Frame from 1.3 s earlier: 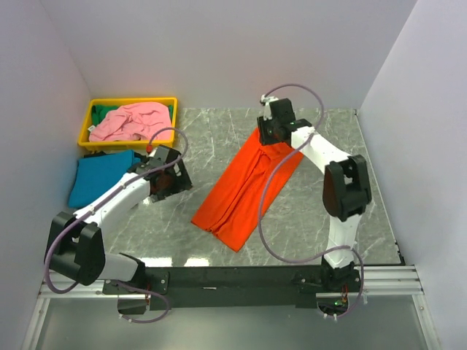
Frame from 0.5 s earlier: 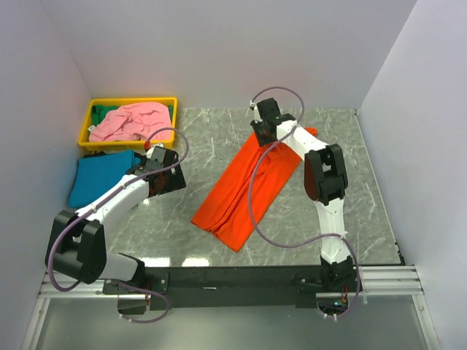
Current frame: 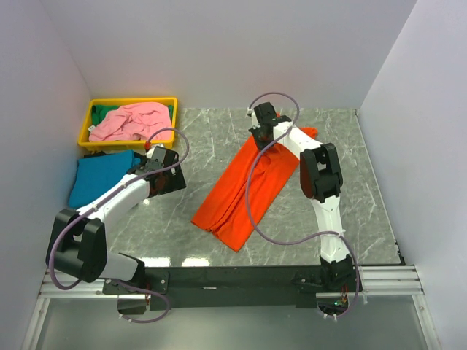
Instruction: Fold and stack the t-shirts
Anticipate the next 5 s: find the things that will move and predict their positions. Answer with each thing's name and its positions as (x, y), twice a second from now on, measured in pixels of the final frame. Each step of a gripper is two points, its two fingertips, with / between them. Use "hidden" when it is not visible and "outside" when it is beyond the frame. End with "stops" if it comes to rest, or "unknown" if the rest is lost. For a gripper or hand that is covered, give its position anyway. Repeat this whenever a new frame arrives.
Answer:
orange t-shirt: (252, 180) (252, 180) (252, 180) (252, 180) (256, 185) (260, 189) stops
robot's left gripper: (157, 192)/(180, 186) (157, 193)/(180, 187) (160, 195)/(182, 189) (169, 203)/(191, 199) (170, 213)/(192, 209) (180, 221)/(202, 218) (188, 228)/(210, 227) (190, 232)/(210, 231) (191, 231)/(211, 230) stops
robot's right gripper: (261, 151)/(261, 151) (264, 146)/(264, 146) (260, 161)/(266, 160) (250, 194)/(257, 193) (254, 215)/(261, 215) (278, 227)/(286, 226) (269, 249)/(278, 246) (252, 262)/(262, 255) (255, 263)/(262, 257) (258, 260)/(258, 260) (258, 260)/(258, 260)

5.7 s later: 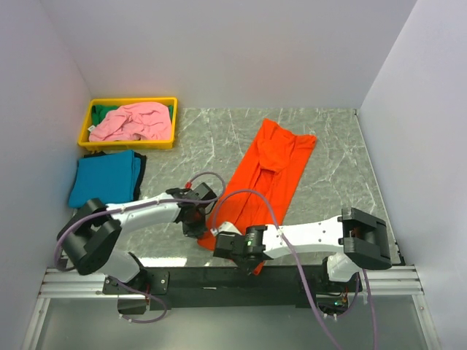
orange t-shirt: (259, 195) (261, 189) (265, 180) (266, 175) (266, 174) (266, 174) (266, 174) (266, 174) (266, 174) (263, 178) (256, 187)
robot's left gripper: (201, 238)/(201, 238) (209, 201)/(209, 201) (229, 167)/(229, 167) (233, 165)/(233, 165) (235, 162)/(235, 162) (237, 159)/(237, 159) (233, 157)/(241, 155) (220, 160)/(227, 158) (230, 193)/(230, 193) (227, 205)/(227, 205) (223, 216)/(223, 216)
robot's right gripper: (250, 266)/(250, 266) (260, 240)/(260, 240) (277, 203)/(277, 203) (281, 188)/(281, 188) (283, 188)/(283, 188) (286, 186)/(286, 186) (284, 185)/(290, 181) (273, 177)/(273, 177) (270, 179)/(270, 179) (273, 164)/(273, 164) (231, 184)/(231, 184)

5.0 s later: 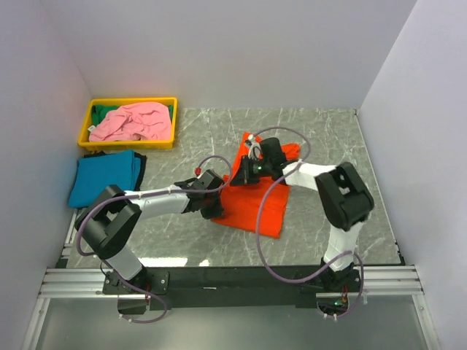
orange t-shirt: (256, 187) (256, 187) (256, 187) (256, 187) (256, 187) (256, 187) (256, 187) (256, 187) (256, 187) (256, 188) (252, 202)
robot's left gripper: (223, 216)/(223, 216) (222, 217)/(224, 216) (203, 194)/(221, 189) (162, 178)/(185, 169) (168, 200)/(190, 192) (185, 216)/(208, 212) (191, 218)/(214, 215) (192, 219)/(216, 217) (199, 219)/(221, 218) (209, 221)/(220, 221) (216, 229)/(216, 229)
robot's right gripper: (231, 184)/(231, 184) (242, 173)/(242, 173) (262, 158)/(265, 159) (257, 159)/(261, 160) (255, 160)/(262, 160) (273, 221)/(283, 222) (274, 230)/(284, 232) (275, 233)/(280, 234) (277, 235)/(277, 235) (277, 236)/(277, 236) (276, 243)/(276, 243)

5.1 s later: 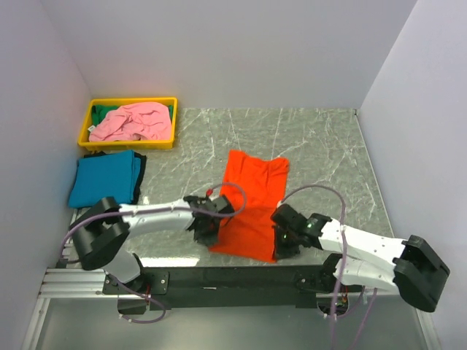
orange t-shirt: (250, 207) (245, 211) (247, 197) (248, 193) (247, 190) (247, 190) (247, 189) (246, 185) (246, 183) stops
robot's left gripper: (210, 246)/(210, 246) (211, 231)/(211, 231) (217, 188)/(217, 188) (223, 172)/(223, 172) (219, 165)/(225, 164) (211, 167)/(224, 164) (237, 174)/(241, 174) (233, 163)/(239, 162) (228, 153)/(235, 150) (221, 156)/(227, 153) (223, 161)/(232, 158)
robot's right gripper: (274, 258)/(274, 258) (276, 243)/(276, 243) (284, 209)/(284, 209) (286, 185)/(286, 185) (282, 178)/(285, 179) (270, 164)/(273, 164) (256, 181)/(258, 182) (267, 166)/(268, 167) (265, 158)/(267, 160) (275, 160)/(276, 163) (242, 171)/(244, 172)

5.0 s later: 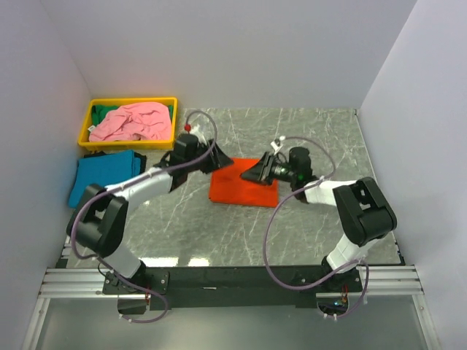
orange t-shirt: (244, 182) (243, 182) (242, 184) (242, 184) (242, 184) (242, 184) (243, 185) (246, 186) (244, 187) (242, 188) (236, 187)
robot's left gripper: (225, 165)/(232, 162) (222, 198)/(223, 197) (213, 198)/(215, 198) (185, 189)/(197, 181) (140, 179)/(161, 166) (137, 183)/(159, 171) (139, 184)/(161, 171) (162, 197)/(180, 182) (194, 199)/(208, 183) (213, 198)/(225, 182) (216, 192)/(216, 192)
robot's right gripper: (240, 175)/(242, 176) (241, 198)/(241, 198) (263, 200)/(263, 201) (262, 191)/(265, 193) (213, 190)/(224, 186) (201, 207)/(209, 200) (211, 201)/(212, 200) (219, 202)/(219, 202) (217, 201)/(217, 201) (217, 198)/(217, 198) (218, 202)/(218, 202)

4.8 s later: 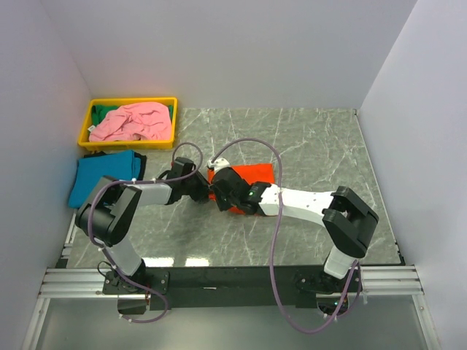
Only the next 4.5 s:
orange t-shirt: (242, 188) (226, 186) (173, 181) (136, 176) (116, 174) (110, 175) stops
robot's left gripper: (215, 194)/(218, 191) (202, 187)/(202, 187) (150, 172)/(150, 172) (115, 163)/(115, 163) (89, 157)/(89, 157) (79, 167)/(79, 167) (68, 178)/(85, 170) (69, 161)/(90, 143) (90, 149)/(118, 135) (53, 188)/(81, 167)
robot's right gripper: (218, 200)/(218, 200) (215, 210)/(224, 205) (236, 208)/(246, 205) (240, 203)/(256, 202) (240, 203)/(255, 202) (240, 203)/(255, 202) (240, 203)/(254, 202) (252, 193)/(269, 193) (292, 168)/(313, 173) (317, 173)/(338, 180)

